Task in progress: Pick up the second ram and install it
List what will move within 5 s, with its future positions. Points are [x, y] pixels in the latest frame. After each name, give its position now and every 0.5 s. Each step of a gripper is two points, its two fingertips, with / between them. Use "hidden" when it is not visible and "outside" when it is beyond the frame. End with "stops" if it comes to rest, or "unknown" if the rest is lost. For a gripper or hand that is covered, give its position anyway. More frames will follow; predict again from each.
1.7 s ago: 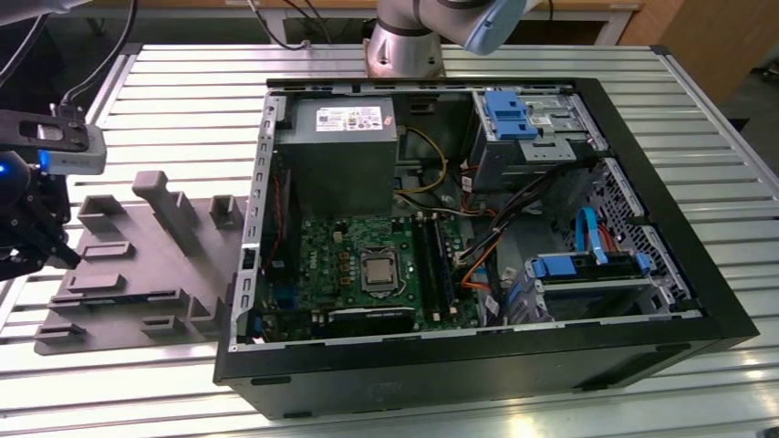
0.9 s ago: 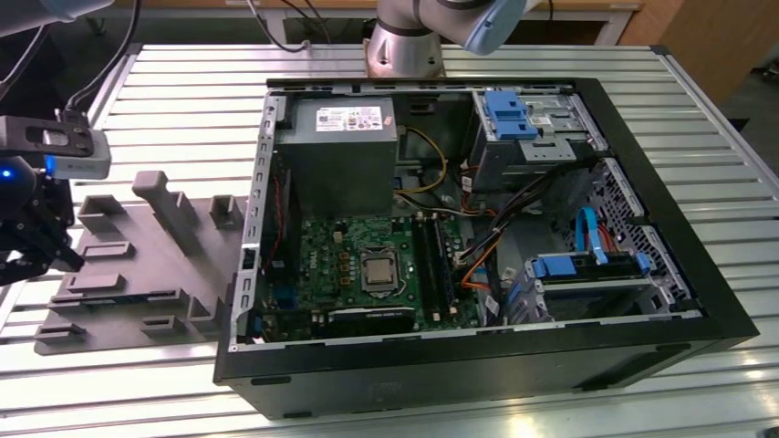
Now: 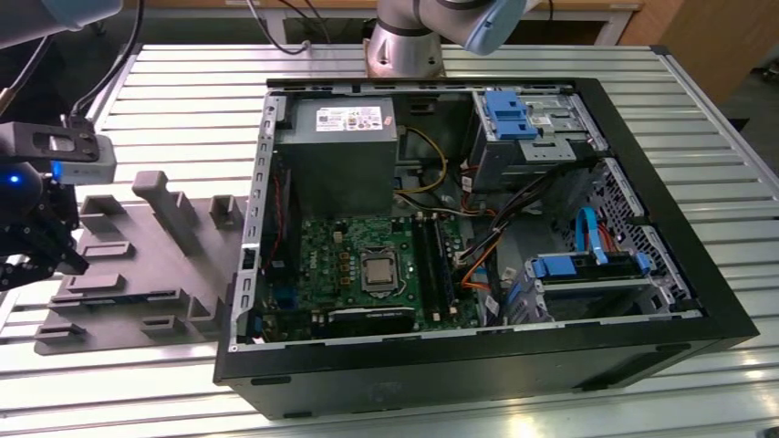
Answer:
gripper: [76, 275]/[76, 275] [78, 276]/[78, 277] [80, 278]/[79, 279] [81, 280]/[81, 281] [83, 282]/[83, 283] [84, 284]/[84, 284] [86, 285]/[86, 286] [88, 287]/[88, 288] [90, 290]/[90, 290] stops

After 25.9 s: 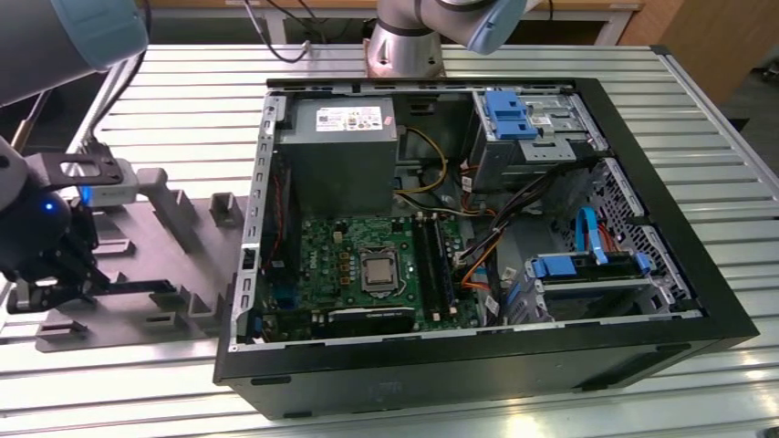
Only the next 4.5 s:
dark RAM stick: [121, 288] [119, 287] [118, 285] [117, 283] [115, 281] [114, 279] [112, 278] stops
gripper: [98, 291]/[98, 293] [97, 290]/[96, 292] [95, 288]/[94, 290] [92, 287]/[92, 288] [90, 285]/[90, 286] [87, 283]/[87, 284] [85, 281]/[85, 282] [83, 279]/[83, 281] stops

